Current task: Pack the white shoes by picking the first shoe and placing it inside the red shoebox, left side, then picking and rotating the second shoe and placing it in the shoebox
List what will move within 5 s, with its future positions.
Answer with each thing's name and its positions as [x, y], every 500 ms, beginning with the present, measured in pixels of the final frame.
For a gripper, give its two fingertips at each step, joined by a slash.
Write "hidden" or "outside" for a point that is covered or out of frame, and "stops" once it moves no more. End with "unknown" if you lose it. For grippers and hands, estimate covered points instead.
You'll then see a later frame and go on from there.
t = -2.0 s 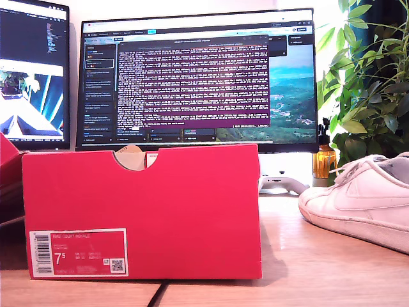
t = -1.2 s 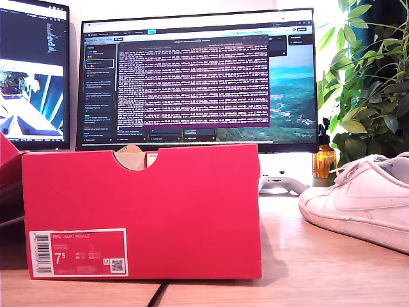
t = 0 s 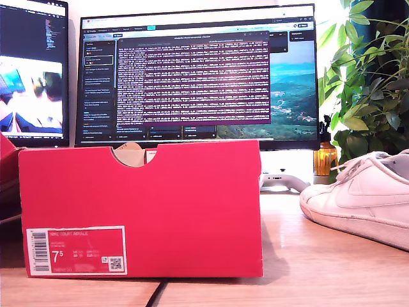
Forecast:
white sneaker: [377, 201] [377, 201] [377, 201] [377, 201] [377, 201] [377, 201] [369, 160] [295, 74] [212, 74] [172, 130] [151, 163]
left gripper: outside outside outside [14, 224]/[21, 218] [22, 229]/[27, 222] [26, 230]/[30, 224] [26, 230]/[30, 224] [26, 230]/[30, 224] [28, 228]/[32, 223] stops
right gripper: outside outside outside outside [399, 195]/[391, 174] [396, 213]/[388, 191] [363, 182]/[351, 165] [291, 75]/[269, 63] [219, 65]/[185, 54] [173, 126]/[136, 114] [144, 155]/[109, 146]

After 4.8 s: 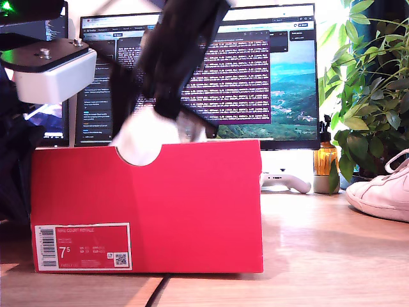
white sneaker: [157, 153] [141, 177] [133, 189] stops
white sneaker: [400, 193] [400, 193] [400, 193] [400, 193] [400, 193] [400, 193] [400, 193] [400, 193] [395, 182] [386, 164] [377, 146]
left gripper: [29, 227]/[33, 221] [29, 227]/[33, 221] [30, 227]/[34, 222] [32, 229]/[36, 224] [35, 231]/[39, 227] [37, 233]/[41, 228] [37, 233]/[42, 228] [39, 234]/[43, 230] stops
right gripper: [150, 150]/[112, 139] [136, 164]/[105, 157] [135, 160]/[105, 151] [221, 99]/[182, 92] [320, 74]/[272, 74] [392, 93]/[340, 99] outside outside outside outside outside

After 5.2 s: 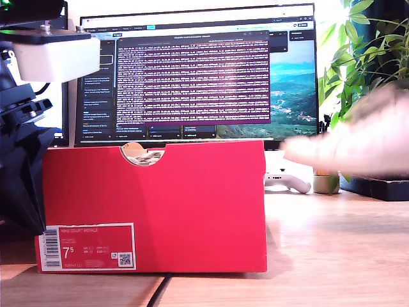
white sneaker: [373, 139] [355, 77] [279, 11] [220, 28] [203, 93] [208, 146] [210, 163] [195, 191] stops
left gripper: [41, 235]/[45, 231] [41, 235]/[45, 231] [41, 235]/[45, 231] [42, 236]/[47, 232] [45, 239]/[51, 234] [46, 240]/[52, 234] [46, 240]/[52, 234] [47, 240]/[53, 234] [44, 230]/[50, 224] [17, 177]/[23, 172] [23, 113]/[28, 109]
right gripper: outside outside outside outside [224, 95]/[219, 90] [225, 135]/[220, 130] [227, 146]/[223, 141] [216, 156]/[213, 151] [241, 154]/[238, 149] [269, 137]/[266, 134] [317, 130]/[313, 128]

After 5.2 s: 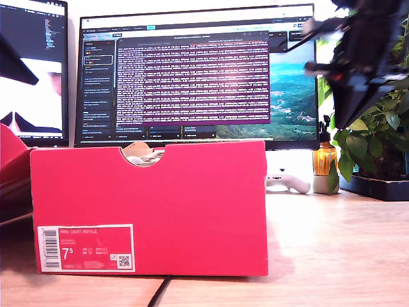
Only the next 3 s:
left gripper: [34, 84]/[38, 80] [26, 83]/[30, 79] outside outside outside outside outside

